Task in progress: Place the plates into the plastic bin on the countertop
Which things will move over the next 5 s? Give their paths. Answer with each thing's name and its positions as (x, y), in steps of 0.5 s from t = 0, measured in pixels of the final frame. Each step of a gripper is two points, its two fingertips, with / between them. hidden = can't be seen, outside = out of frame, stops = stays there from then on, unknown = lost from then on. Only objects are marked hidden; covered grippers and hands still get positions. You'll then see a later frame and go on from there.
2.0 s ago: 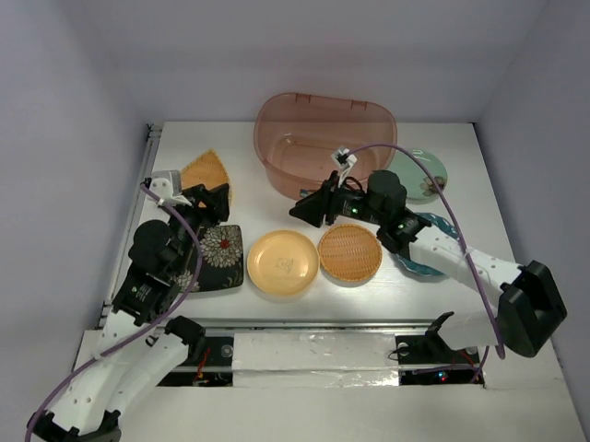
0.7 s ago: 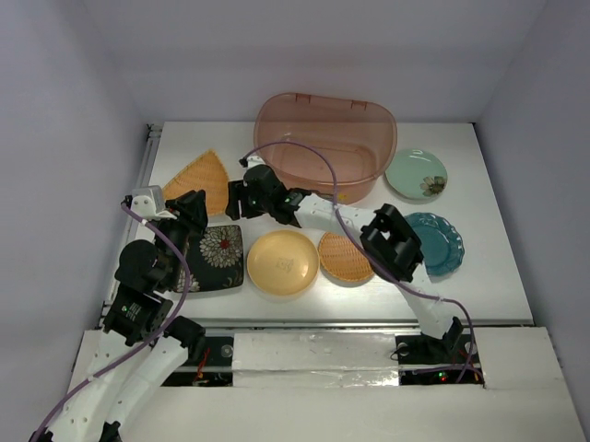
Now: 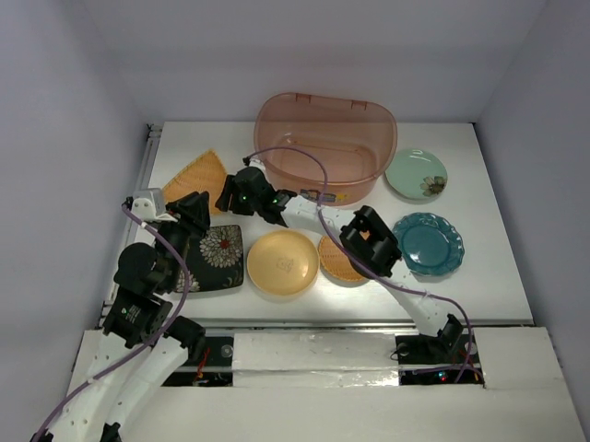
triangular woven plate: (199, 185) (198, 185) (196, 187) (193, 182) (199, 156) (289, 113) (309, 127) (310, 140) (315, 155) (317, 159) (320, 160)
robot's right gripper: (217, 204)/(232, 207) (219, 208)/(225, 211) (220, 208)/(221, 208) (221, 206)/(222, 206) (231, 179)/(232, 180) (315, 145)/(316, 145) (334, 153)/(334, 154) (335, 158)/(336, 159) (338, 168)/(341, 169) (337, 160)/(348, 165) (360, 134)/(361, 134)

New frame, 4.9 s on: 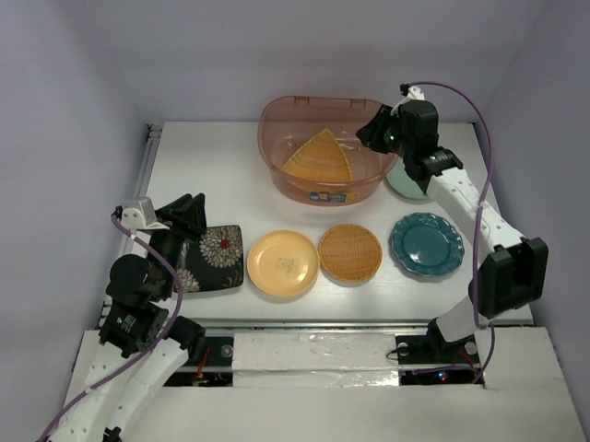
black square floral plate: (209, 259) (209, 259) (209, 259) (209, 259) (206, 262) (207, 254) (248, 188) (289, 122) (322, 137) (322, 155) (318, 161)
robot's right gripper: (357, 132)/(361, 134) (284, 180)/(284, 180) (242, 235)/(249, 231) (237, 239)/(245, 236) (228, 248)/(234, 247) (223, 247)/(223, 247) (227, 211)/(227, 211) (321, 119)/(321, 119) (350, 133)/(350, 133) (345, 143)/(352, 147) (358, 112)/(359, 112)

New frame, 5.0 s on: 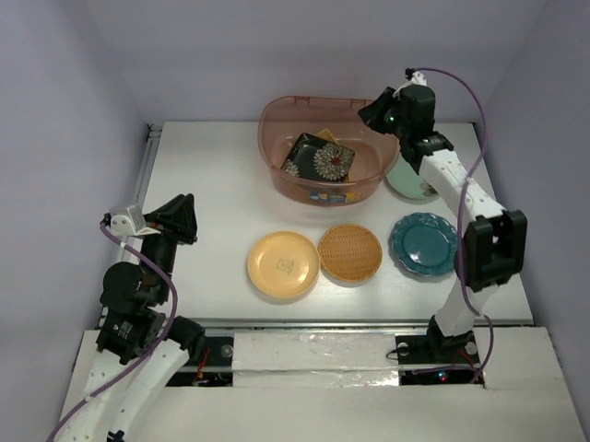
yellow round plate: (283, 264) (283, 264) (283, 264) (272, 253) (273, 197) (320, 125) (321, 148) (317, 162) stops
robot's left gripper: (184, 193)/(190, 192) (186, 192)/(192, 192) (186, 192)/(193, 192) (186, 192)/(193, 192) (184, 193)/(190, 192) (184, 193)/(191, 193) (184, 193)/(191, 193) (184, 193)/(191, 193) (203, 191)/(205, 191) (281, 236)/(284, 236) (306, 243)/(317, 242)
robot's right gripper: (358, 112)/(359, 112) (291, 194)/(291, 194) (263, 274)/(270, 266) (250, 280)/(251, 280) (250, 233)/(250, 233) (296, 126)/(296, 126) (301, 148)/(302, 148) (313, 146)/(313, 146) (331, 215)/(331, 215) (379, 180)/(379, 180) (381, 187)/(381, 187)

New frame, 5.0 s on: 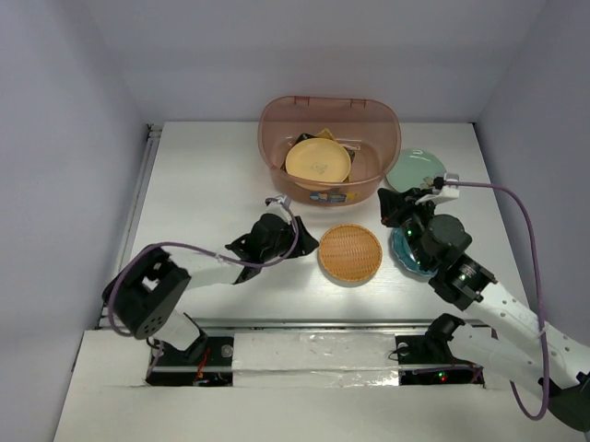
round woven plate: (349, 252) (355, 254) (339, 249) (322, 202) (319, 145) (320, 148) (318, 162) stops
robot's left gripper: (306, 243)/(317, 242) (326, 245)/(333, 244) (317, 241)/(319, 241) (292, 190)/(294, 190) (290, 127)/(292, 126) (298, 136)/(301, 135) (289, 138)/(307, 135) (348, 195)/(350, 195) (381, 236)/(392, 239) (391, 244)/(403, 244) (406, 243)/(411, 243)
robot's right gripper: (381, 187)/(381, 187) (381, 187)/(381, 187) (378, 188)/(378, 188) (385, 188)/(385, 188) (384, 189)/(384, 189) (382, 189)/(382, 189) (382, 189)/(382, 189) (419, 193)/(419, 193) (431, 194)/(431, 194) stops

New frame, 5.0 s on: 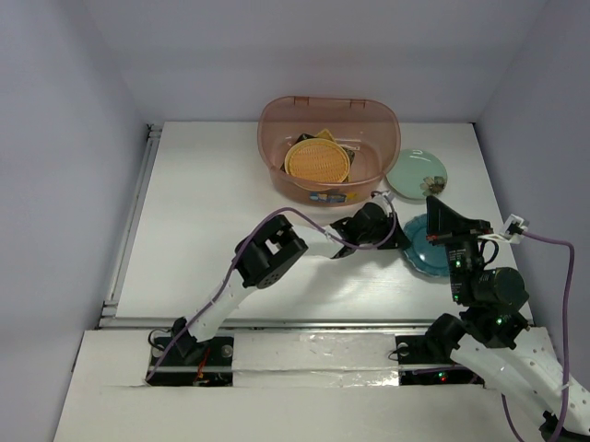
teal scalloped plate: (438, 245) (420, 259) (384, 253) (371, 239) (354, 177) (319, 148) (316, 156) (313, 162) stops
robot's left gripper: (406, 243)/(411, 243) (392, 252)/(394, 251) (360, 248)/(361, 248) (343, 222)/(344, 222) (322, 159)/(323, 158) (294, 134)/(296, 134) (286, 141)/(298, 136) (277, 139)/(310, 138) (284, 138)/(287, 137) (302, 202)/(304, 202) (277, 215)/(283, 217)
robot's right gripper: (427, 194)/(427, 194) (427, 194)/(427, 194) (427, 194)/(427, 194) (427, 194)/(427, 194) (433, 195)/(433, 195) (419, 195)/(419, 195) (413, 194)/(413, 194) (396, 191)/(396, 191) (398, 187)/(398, 187) (422, 199)/(422, 199) (437, 188)/(440, 196)

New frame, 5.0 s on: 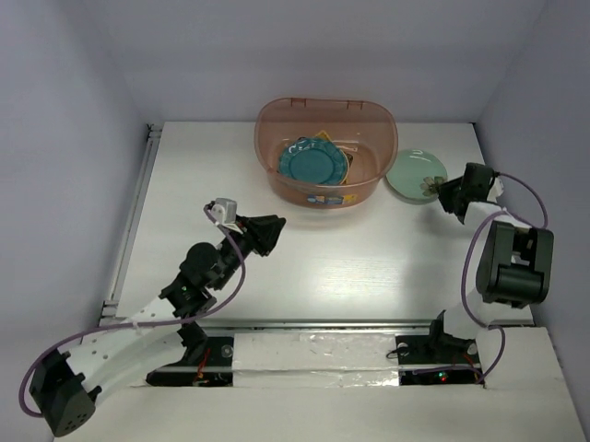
light green flower plate: (416, 174) (416, 174) (416, 174) (416, 174) (417, 171) (421, 179) (432, 178) (434, 152) (390, 125) (331, 144) (320, 155)
robot's right gripper: (437, 188)/(440, 196) (429, 193)/(434, 206) (429, 186)/(437, 208) (432, 193)/(434, 199) (433, 192)/(433, 192) (439, 191)/(439, 191) (453, 197)/(453, 197) (459, 173)/(459, 173) (413, 135)/(413, 135) (353, 143)/(353, 143) (348, 153)/(350, 155)

